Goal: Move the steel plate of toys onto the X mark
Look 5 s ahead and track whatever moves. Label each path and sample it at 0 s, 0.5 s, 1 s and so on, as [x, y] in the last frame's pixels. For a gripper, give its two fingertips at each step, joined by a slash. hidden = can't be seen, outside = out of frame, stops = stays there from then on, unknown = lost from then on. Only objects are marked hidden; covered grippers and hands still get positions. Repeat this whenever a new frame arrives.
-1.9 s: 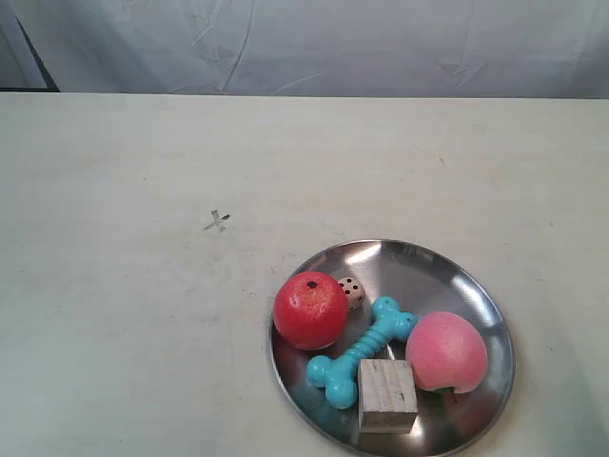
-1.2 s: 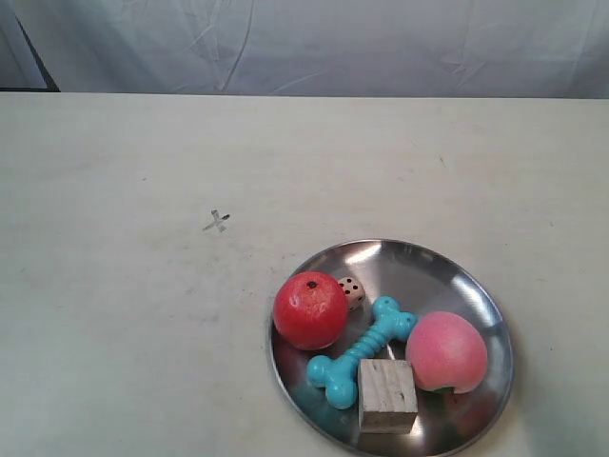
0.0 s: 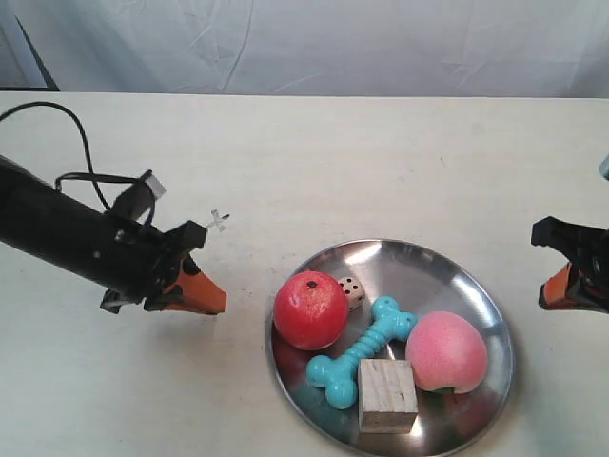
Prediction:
round steel plate: [391, 348] [391, 348] [391, 348] [391, 348] [396, 349] [393, 346] [374, 329] [341, 276] [263, 234] [207, 223] [202, 231]
red toy apple: [310, 310] [310, 310] [310, 310] [328, 310] [335, 311] [332, 307] [314, 287] [285, 235] [214, 195] [162, 186] [158, 198]
pink toy peach: [446, 352] [446, 352] [446, 352] [446, 352] [452, 352] [447, 348] [422, 330] [387, 280] [304, 240] [246, 227] [235, 233]
turquoise toy bone: [362, 351] [362, 351] [362, 351] [362, 351] [368, 352] [363, 348] [341, 327] [311, 275] [235, 233] [180, 222] [174, 232]
wooden cube: [387, 395] [387, 395] [387, 395] [387, 395] [396, 396] [390, 392] [364, 371] [328, 315] [245, 268] [187, 253] [178, 261]
small wooden die: [349, 292] [349, 292] [349, 292] [359, 287] [365, 286] [361, 281] [342, 262] [319, 216] [253, 184] [204, 179] [200, 190]
robot's left gripper: [228, 306]/[229, 306] [222, 308]/[237, 301] [249, 342]/[271, 332] [283, 348]/[303, 340] [290, 346]/[309, 340] [299, 348]/[304, 347] [286, 324]/[291, 322] [262, 267]/[267, 265] [185, 186]/[189, 184] [130, 212]/[137, 210] [122, 227]/[132, 224]
robot's right gripper: [544, 298]/[544, 298] [524, 317]/[552, 331] [510, 333]/[554, 356] [507, 332]/[550, 355] [499, 327]/[541, 350] [487, 356]/[495, 359] [472, 339]/[479, 342] [442, 282]/[447, 284] [351, 222]/[355, 224] [294, 243]/[298, 245] [288, 247]/[297, 250]

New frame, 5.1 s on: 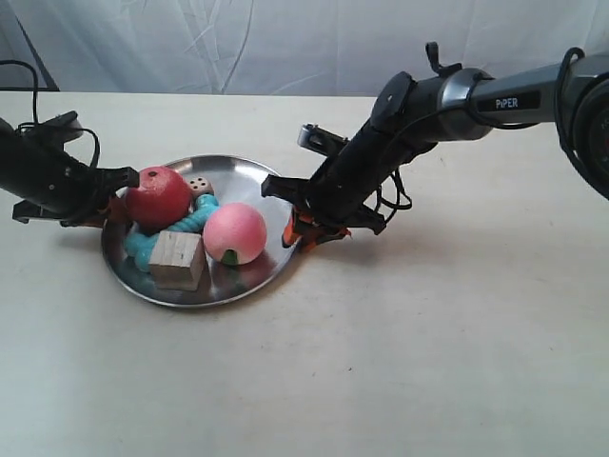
round steel plate: [202, 231] [204, 232] [182, 230] stops
red toy apple: [158, 199] [160, 200] [138, 199] stops
pink toy peach: [234, 233] [236, 234] [217, 230] stops
turquoise toy bone: [173, 232] [176, 234] [157, 233] stops
wooden cube: [177, 261] [178, 261] [161, 260] stops
small wooden die: [200, 190] [202, 193] [180, 190] stops
robot's left gripper: [121, 226]/[136, 221] [117, 229]/[137, 224] [69, 212]/[86, 207] [55, 123]/[55, 123] outside [8, 67]/[9, 67] [31, 84]/[32, 84] [28, 84]/[29, 84] [40, 115]/[41, 115] [64, 153]/[65, 153] [3, 91]/[4, 92]
robot's right gripper: [282, 246]/[299, 250] [289, 238]/[312, 242] [310, 205]/[334, 205] [340, 110]/[340, 110] [416, 33]/[416, 33] outside outside outside outside outside outside

